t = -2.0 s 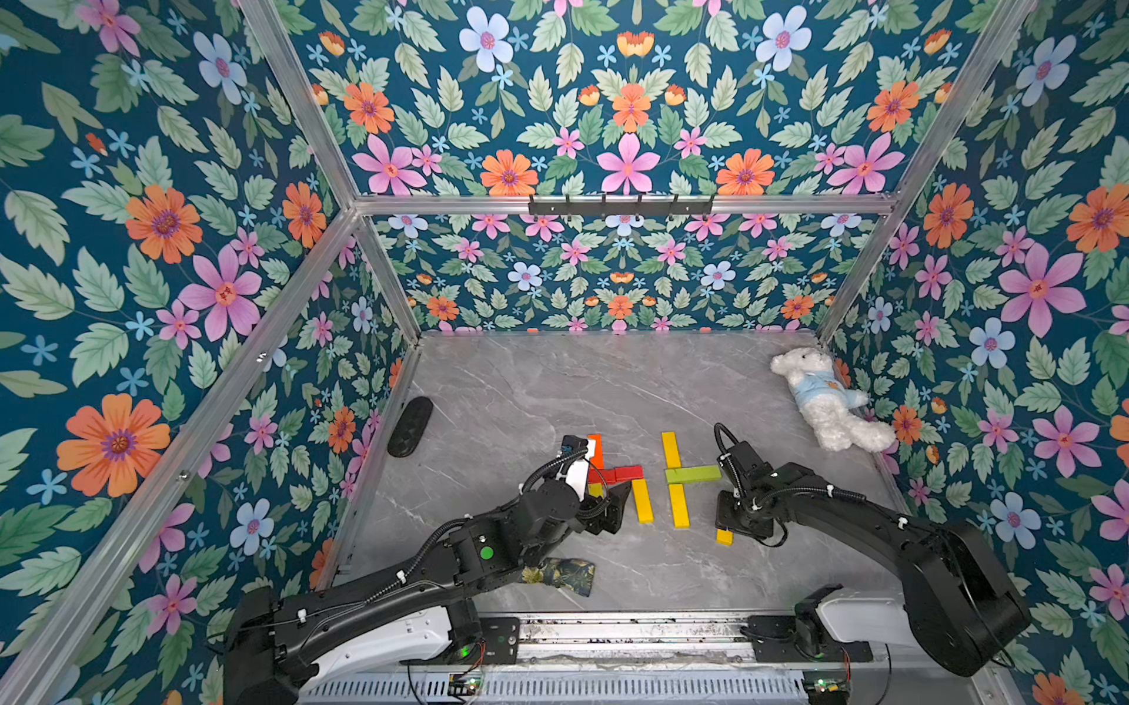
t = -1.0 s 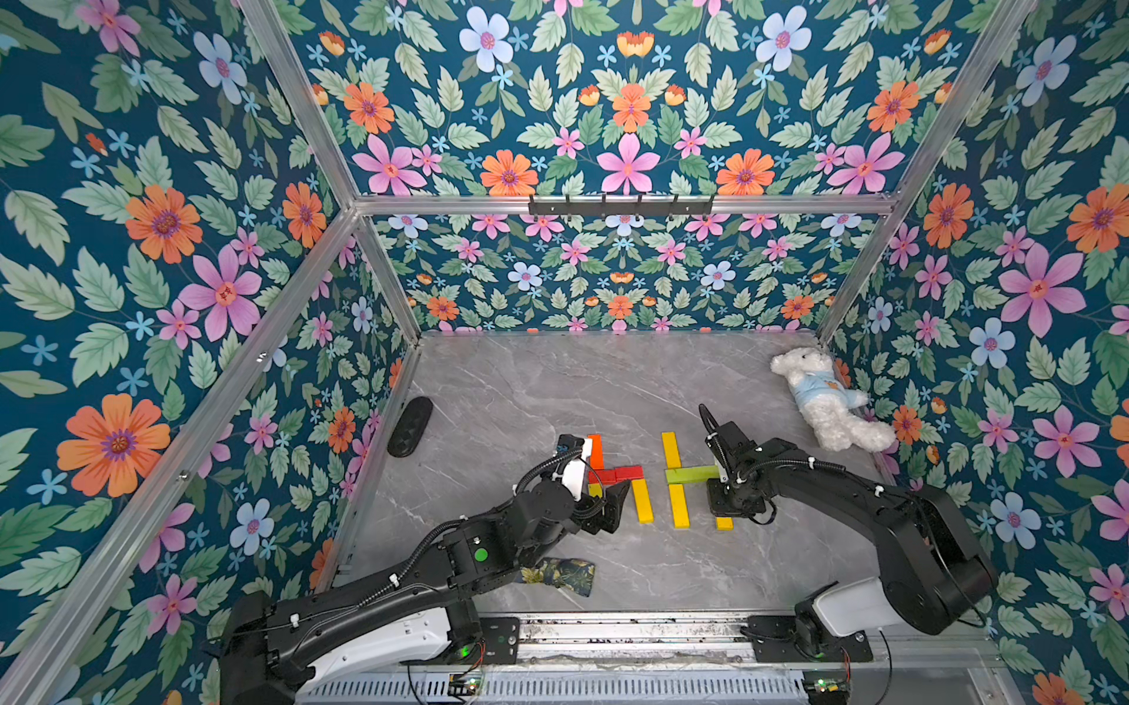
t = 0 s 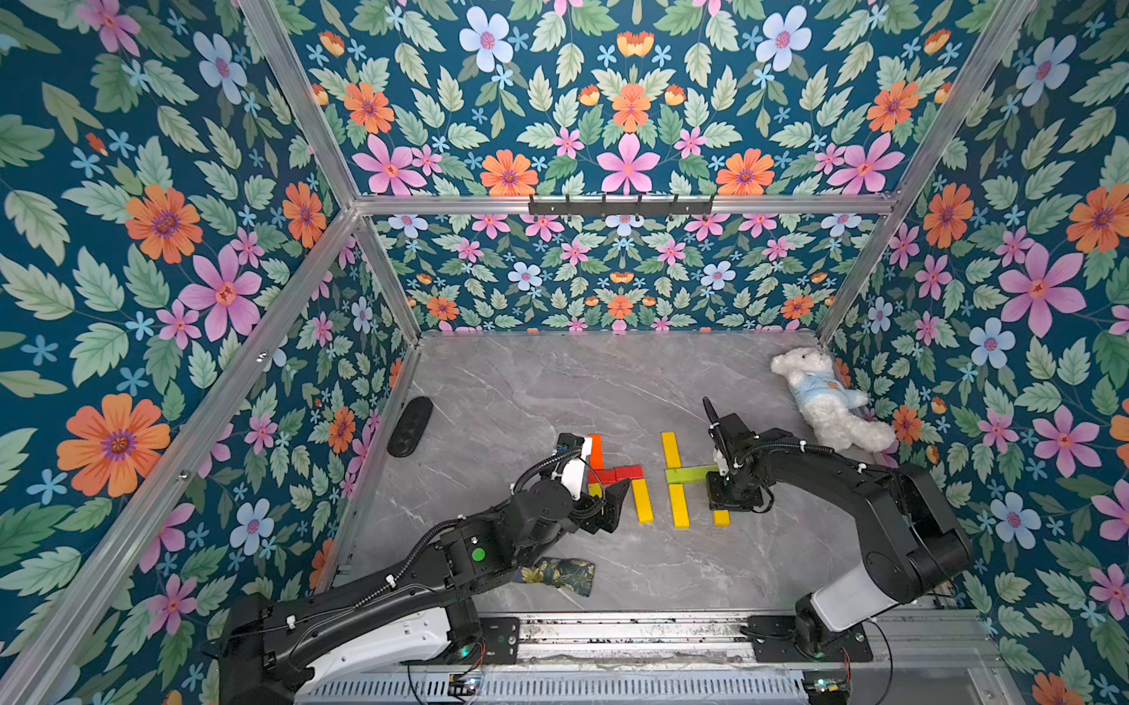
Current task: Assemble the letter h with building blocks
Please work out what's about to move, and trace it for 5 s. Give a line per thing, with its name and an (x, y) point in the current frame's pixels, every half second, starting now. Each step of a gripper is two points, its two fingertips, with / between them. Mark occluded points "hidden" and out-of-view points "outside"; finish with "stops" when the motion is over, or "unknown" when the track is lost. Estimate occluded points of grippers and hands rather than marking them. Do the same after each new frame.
robot's left gripper: (582, 463)/(628, 482) (581, 464)/(627, 483) (582, 465)/(628, 484) (582, 465)/(627, 484) (580, 465)/(626, 484) (580, 464)/(626, 483) (580, 463)/(626, 482) (565, 455)/(613, 469) (568, 450)/(617, 461) stops
robot's right gripper: (711, 508)/(725, 508) (709, 507)/(730, 508) (719, 505)/(731, 507) (722, 534)/(726, 536) (722, 530)/(726, 531) (722, 525)/(725, 526) (722, 513)/(733, 516) (717, 467)/(744, 473) (717, 503)/(747, 508) (711, 511)/(742, 513) (710, 512)/(740, 513)

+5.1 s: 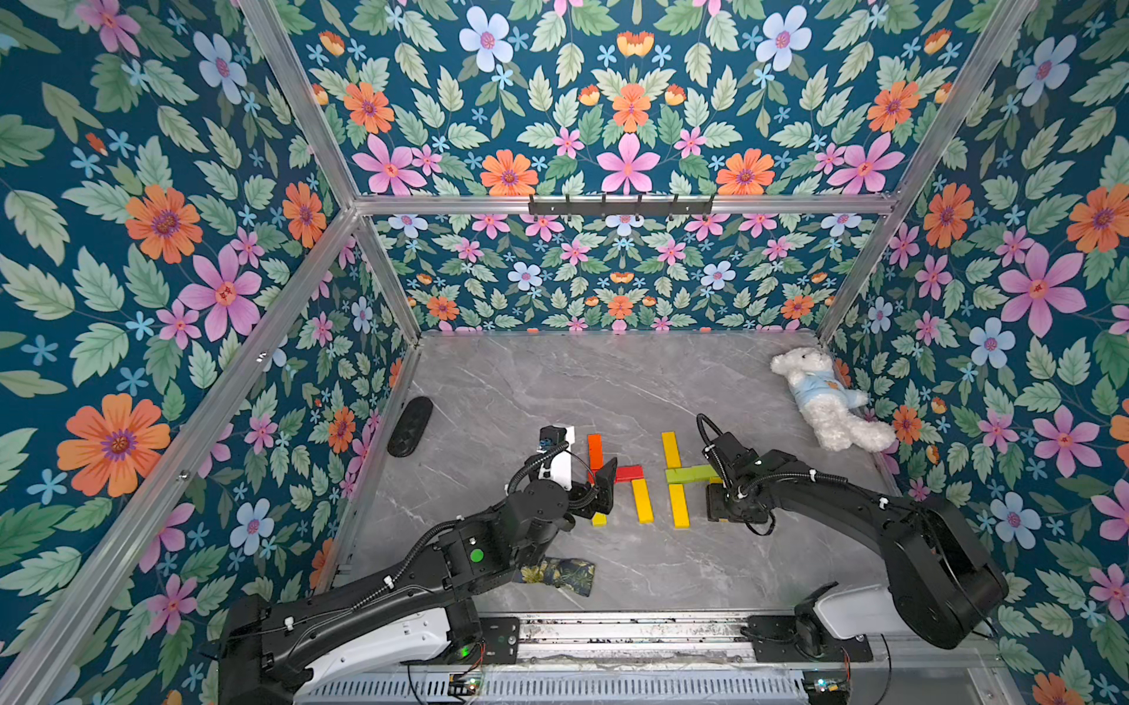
robot's left gripper: (567, 450)/(615, 461) (563, 449)/(611, 461) (562, 449)/(611, 460) (535, 450)/(587, 452) (482, 435)/(528, 422) (443, 405)/(486, 392) (433, 434)/(476, 425) stops
robot's right gripper: (711, 513)/(741, 514) (716, 514)/(747, 516) (715, 491)/(748, 496) (734, 463)/(779, 475) (744, 460)/(788, 476) (745, 462)/(790, 478) (745, 459)/(790, 475) (744, 452)/(790, 465) (773, 433)/(821, 446) (764, 417)/(809, 425) (764, 430)/(807, 439)

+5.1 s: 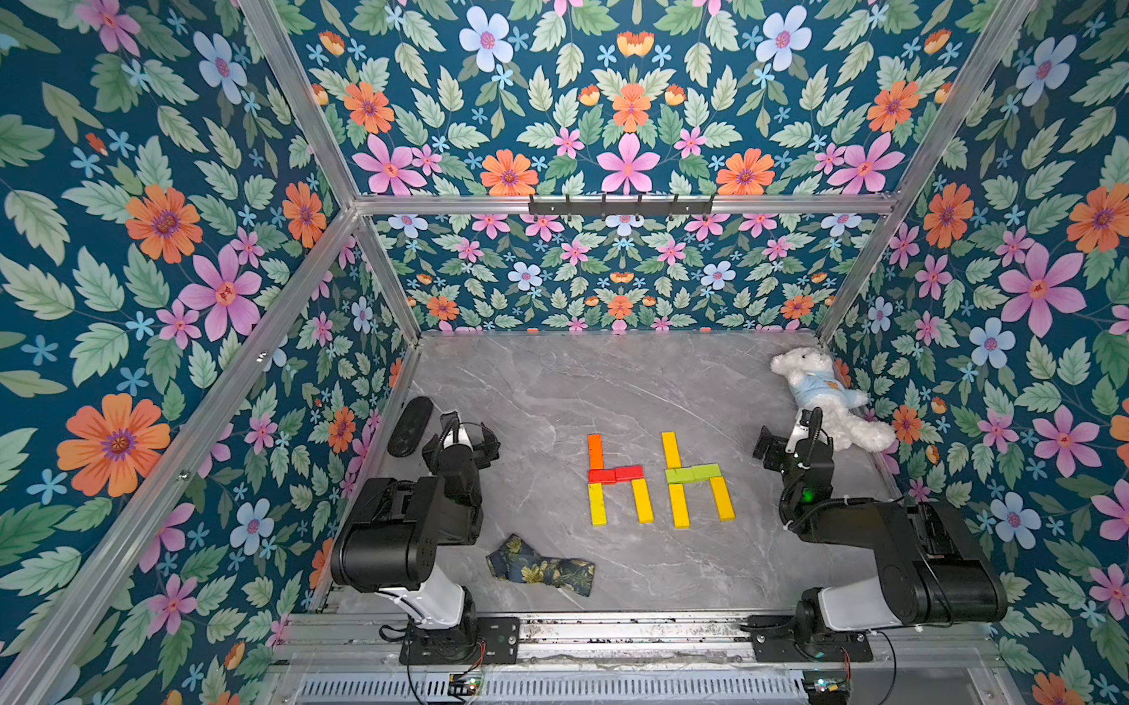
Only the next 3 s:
robot's left gripper: (434, 436)/(477, 425) (434, 436)/(477, 425) (434, 435)/(478, 425) (434, 435)/(478, 425) (424, 392)/(474, 381) (437, 441)/(481, 433) (439, 431)/(483, 424)

